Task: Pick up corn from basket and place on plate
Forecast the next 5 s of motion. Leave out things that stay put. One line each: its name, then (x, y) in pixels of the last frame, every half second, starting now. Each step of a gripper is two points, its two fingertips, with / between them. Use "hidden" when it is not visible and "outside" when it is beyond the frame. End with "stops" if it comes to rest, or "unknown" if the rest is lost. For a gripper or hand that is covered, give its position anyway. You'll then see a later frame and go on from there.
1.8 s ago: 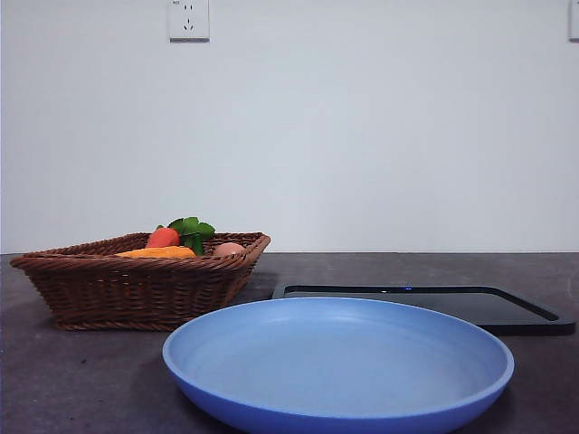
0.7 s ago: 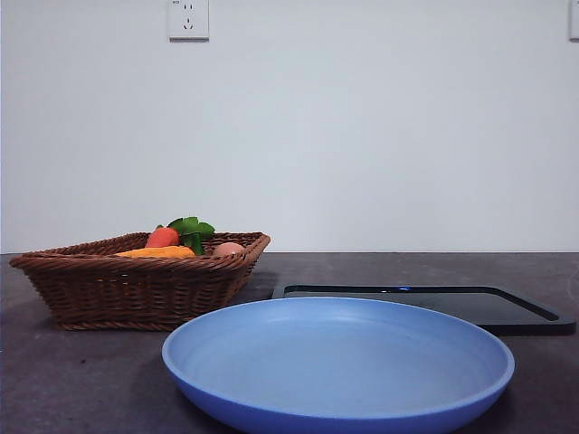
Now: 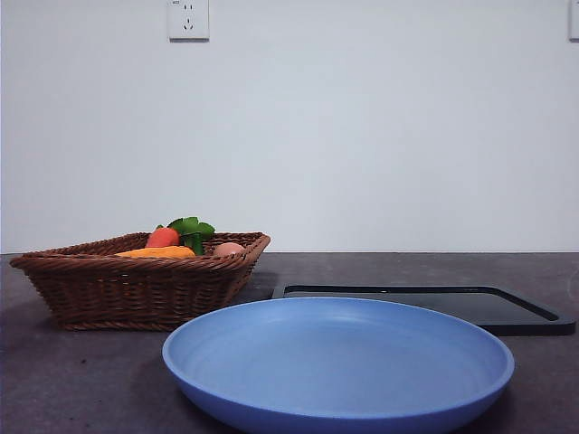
blue plate: (338, 365) (338, 365) (338, 365) (338, 365) (338, 365) (344, 368) (373, 244) (391, 156) (392, 150) (390, 149) (389, 155)
orange-yellow corn cob: (150, 264) (150, 264) (150, 264) (150, 264) (150, 264) (150, 264) (150, 264) (150, 264) (150, 264) (149, 264) (155, 219)
left gripper: outside outside outside outside outside outside outside (90, 220)/(146, 208) (109, 258)/(161, 256) (113, 274)/(158, 274) (118, 226)/(162, 227)
right gripper: outside outside (552, 127)/(564, 133) (461, 274)/(504, 302) (446, 347)/(497, 358) (457, 349)/(473, 354) (481, 226)/(497, 232) (497, 141)/(514, 148) (497, 136)/(514, 143) (495, 135)/(511, 142) (491, 138)/(506, 145)

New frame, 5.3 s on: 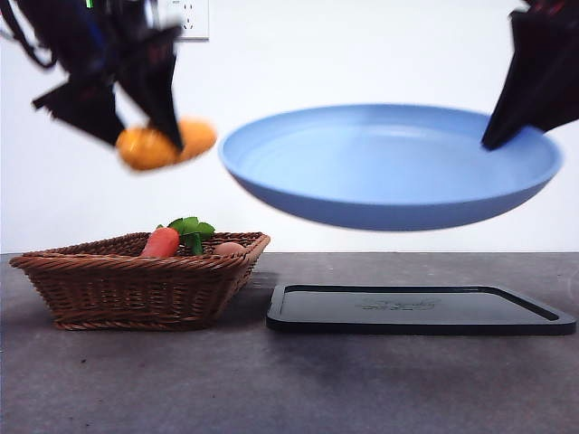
blue plate: (390, 166) (341, 228) (338, 232) (336, 224) (382, 238) (376, 266) (381, 289) stops
orange-yellow corn cob: (166, 145) (290, 143) (304, 216) (315, 206) (402, 231) (391, 262) (394, 280) stops
left gripper: (126, 147)/(179, 150) (239, 159)/(306, 141) (273, 220)/(347, 215) (291, 178)/(354, 143) (297, 110)/(357, 60) (294, 98)/(355, 44) (294, 98)/(356, 44) (296, 96)/(353, 46) (304, 89)/(341, 56) (318, 76)/(325, 71) (348, 53)/(355, 48)
right gripper: (487, 147)/(499, 153) (439, 217)/(450, 220) (435, 217)/(447, 220) (434, 215)/(446, 218) (473, 224)/(484, 230) (456, 254)/(466, 259) (466, 272)/(481, 279) (500, 190)/(528, 204) (561, 5)/(577, 11) (569, 52)/(577, 56) (561, 52)/(574, 56)

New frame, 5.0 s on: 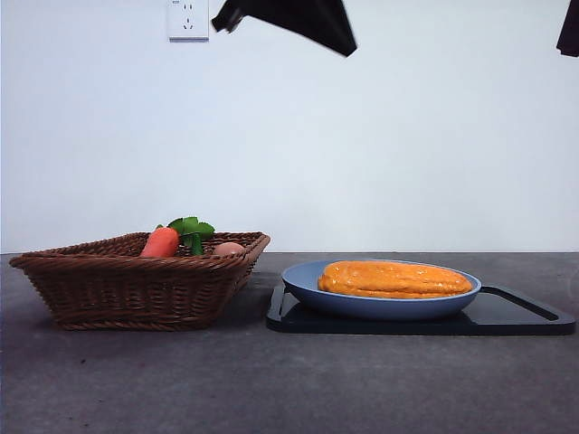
left gripper: (347, 55)/(354, 50) (372, 15)/(377, 10) outside outside outside outside outside outside outside outside outside

